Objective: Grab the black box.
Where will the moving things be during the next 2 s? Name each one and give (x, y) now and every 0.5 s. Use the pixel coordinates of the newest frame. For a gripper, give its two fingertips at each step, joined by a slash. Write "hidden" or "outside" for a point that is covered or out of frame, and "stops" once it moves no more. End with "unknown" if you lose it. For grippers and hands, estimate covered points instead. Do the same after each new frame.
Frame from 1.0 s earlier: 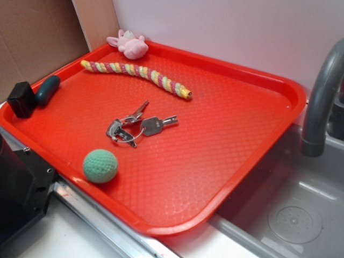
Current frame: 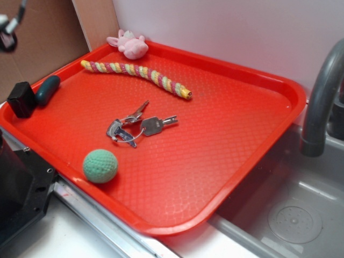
black box: (22, 100) (22, 100) (22, 100) (16, 95) (13, 48)
robot's right gripper: outside/(6, 49) outside/(23, 88) (7, 100)/(36, 108) (13, 96)/(32, 101) (10, 48)/(27, 55)

